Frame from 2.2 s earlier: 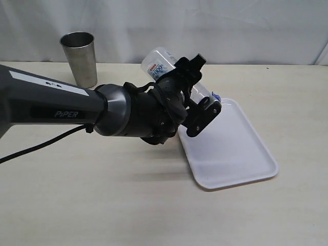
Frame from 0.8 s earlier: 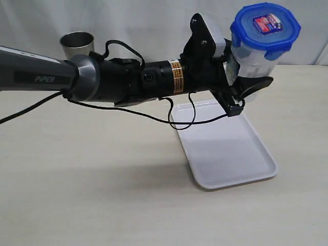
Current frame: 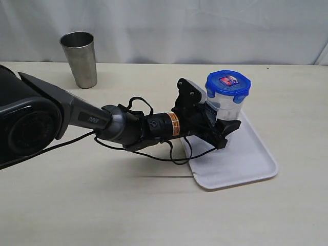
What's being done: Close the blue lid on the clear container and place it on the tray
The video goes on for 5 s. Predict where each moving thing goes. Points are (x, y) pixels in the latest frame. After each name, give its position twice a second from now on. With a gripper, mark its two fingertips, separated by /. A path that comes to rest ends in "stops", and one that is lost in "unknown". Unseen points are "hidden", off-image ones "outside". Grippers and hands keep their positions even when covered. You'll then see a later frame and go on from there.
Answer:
robot's left gripper: (223, 106)/(242, 122) (219, 105)/(244, 128) (217, 106)/(243, 131) (223, 103)/(248, 131) (217, 103)/(241, 130) (206, 110)/(228, 138) (196, 116)/(215, 142) (194, 103)/(212, 133) (189, 114)/(191, 117) (174, 119)/(174, 119) (152, 105)/(152, 105)

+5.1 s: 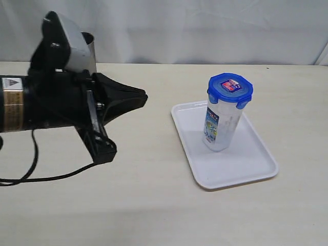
robot's left gripper: (145, 99)/(145, 99) (72, 144)/(72, 144) (71, 155)/(71, 155) (64, 138)/(64, 138) (16, 96)/(16, 96) outside outside outside outside outside outside

